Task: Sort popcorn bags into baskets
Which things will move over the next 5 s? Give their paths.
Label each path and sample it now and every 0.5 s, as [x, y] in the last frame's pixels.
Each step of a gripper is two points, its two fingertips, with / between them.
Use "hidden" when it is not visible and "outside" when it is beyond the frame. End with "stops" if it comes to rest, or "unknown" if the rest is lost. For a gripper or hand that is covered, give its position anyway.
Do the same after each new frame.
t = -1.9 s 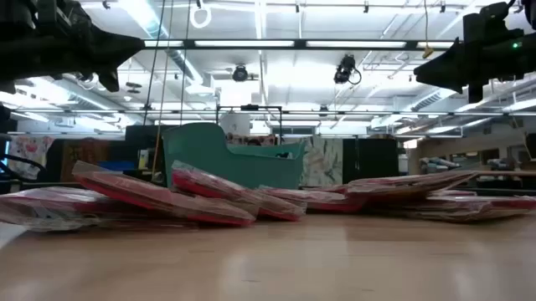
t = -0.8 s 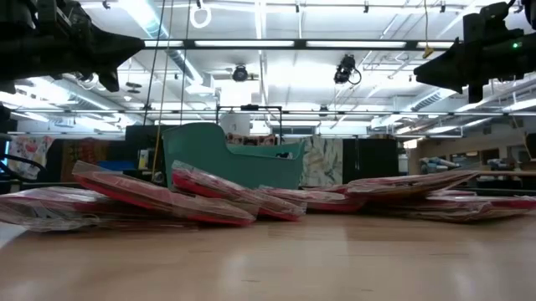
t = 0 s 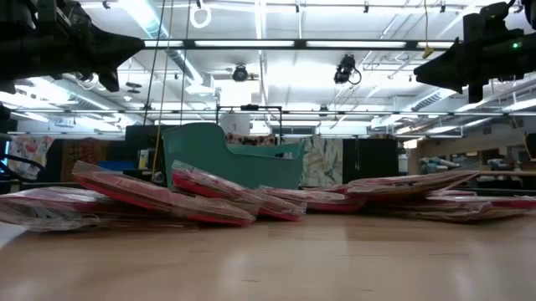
red wrapped popcorn bag: [237, 192] [237, 192] [237, 192] [237, 192] [237, 192] [237, 192] [237, 192] [237, 192] [238, 191] [239, 189] [237, 176]
robot's left gripper: [144, 44]/[143, 44] [144, 45]/[143, 44] [143, 43]/[143, 42] [132, 8]/[131, 7] [147, 36]/[146, 35] [180, 62]/[176, 53] [196, 91]/[186, 81] [194, 113]/[173, 115] [206, 151]/[171, 168] [200, 182]/[171, 197] [184, 185]/[183, 185]
robot's right gripper: [413, 73]/[416, 79] [413, 72]/[416, 79] [414, 66]/[417, 72] [418, 33]/[418, 42] [407, 27]/[405, 37] [387, 56]/[385, 65] [384, 74]/[382, 82] [391, 63]/[387, 72] [385, 63]/[382, 72] [384, 59]/[381, 68] [384, 58]/[381, 68]

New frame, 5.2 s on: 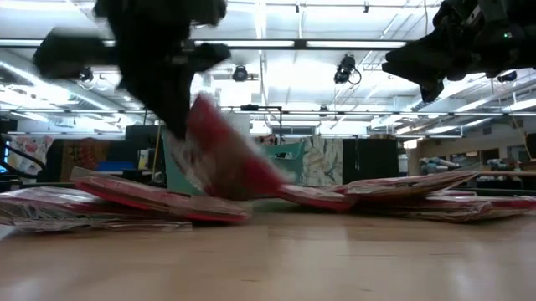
red wrapped popcorn bag: [230, 154] [244, 100] [249, 109] [235, 151] hidden hidden hidden hidden hidden hidden hidden
red wrapped popcorn bag: [408, 186] [408, 186] [408, 186] [408, 186] [408, 186] [408, 186] [408, 186] [408, 186] [405, 186] [387, 174] [341, 136]
red wrapped popcorn bag: [160, 199] [167, 201] [174, 201] stops
red wrapped popcorn bag: [308, 197] [301, 201] [300, 201] [300, 201] [300, 201] [300, 201] [300, 201] [300, 201] [300, 201] [296, 201] [286, 201]
robot's left gripper: [191, 138]/[190, 138] [234, 66]/[234, 65] [240, 95]/[240, 95] [225, 142]/[227, 142] [233, 125]/[240, 126] [262, 81]/[258, 79] [262, 79]/[248, 77] [343, 124]/[342, 132] [374, 169]/[383, 200] [366, 186]/[368, 201] [310, 89]/[309, 90]

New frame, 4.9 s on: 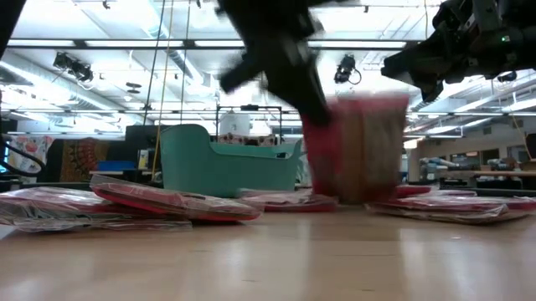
red wrapped popcorn bag: [356, 149] [282, 85] [261, 125] [238, 150] hidden hidden hidden hidden hidden hidden hidden
teal plastic basket: [229, 165] [229, 165] [229, 165] [218, 165] [213, 165] stops
robot's left gripper: [324, 119]/[323, 120] [263, 60]/[263, 60] [249, 100]/[249, 100] [225, 141]/[224, 142] [203, 134]/[195, 139] [252, 101]/[250, 101] [272, 94]/[272, 92] [270, 133]/[265, 133] [209, 147]/[190, 143] [151, 151]/[106, 166] [145, 178]/[94, 202]
robot's right gripper: [382, 63]/[380, 72] [382, 62]/[380, 70] [384, 60]/[380, 69] [387, 54]/[383, 64] [387, 54]/[383, 64] [387, 55]/[383, 64] [386, 71]/[383, 79] [374, 113]/[373, 116] [362, 113]/[361, 116] [346, 103]/[346, 105] [343, 102]/[343, 104]

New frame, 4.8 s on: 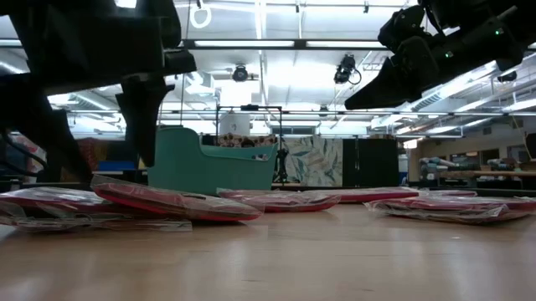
red wrapped popcorn bag: [174, 201] [182, 201] [228, 196] [214, 129] [229, 108] [214, 127] hidden hidden hidden hidden hidden
robot's left gripper: [150, 166]/[98, 191] [155, 184]/[108, 209] [156, 201]/[151, 203] [169, 125]/[169, 125] [218, 80]/[218, 80] [204, 120]/[204, 120] [204, 136]/[211, 136] [261, 109]/[260, 109] [248, 131]/[236, 135] [255, 161]/[233, 177] [260, 191]/[238, 209]

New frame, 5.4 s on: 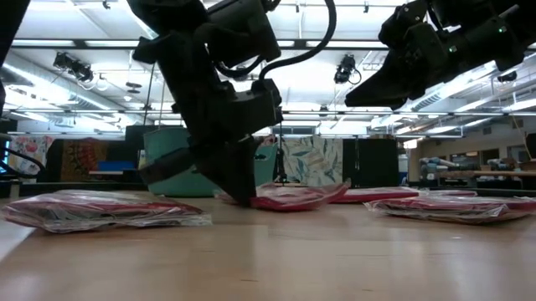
red wrapped popcorn bag: [284, 197] [282, 171] [274, 110] [224, 121] hidden hidden hidden hidden hidden hidden hidden
robot's left gripper: [249, 210]/[245, 213] [255, 151]/[255, 151] [262, 86]/[262, 86] [217, 101]/[217, 101] [208, 126]/[210, 127] [246, 108]/[245, 108] [218, 103]/[200, 99] [180, 127]/[154, 132] [171, 115]/[156, 118] [181, 45]/[166, 40] [169, 39]/[159, 34]
robot's right gripper: [345, 98]/[344, 103] [347, 98]/[345, 102] [345, 97]/[345, 100] [346, 97]/[346, 100] [346, 95]/[345, 99] [346, 94]/[346, 98] [350, 92]/[348, 97] [347, 130]/[346, 131] [371, 188]/[363, 175] [370, 201]/[361, 184] [372, 205]/[366, 192]

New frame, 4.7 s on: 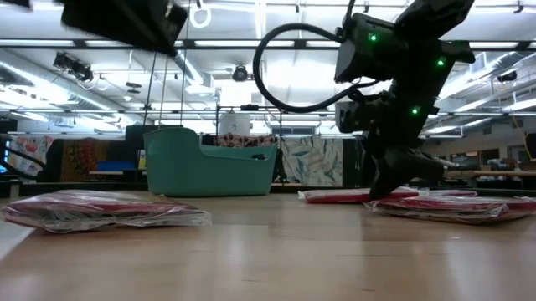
red wrapped popcorn bag: [360, 195] [358, 196] [329, 167] [284, 116] [242, 91] [220, 118] hidden hidden hidden hidden hidden
robot's left gripper: [177, 52]/[160, 47] [162, 32]/[155, 28] [157, 12]/[151, 5] [166, 6]/outside outside outside outside outside outside outside [115, 4]/outside
robot's right gripper: [370, 202]/[363, 186] [371, 207]/[367, 197] [357, 195]/[356, 194] [290, 107]/[290, 107] [252, 87]/[252, 87] [228, 118]/[227, 117] [219, 135]/[218, 131] [234, 134]/[232, 125] [279, 126]/[276, 121] [326, 131]/[324, 126] [368, 136]/[365, 131]

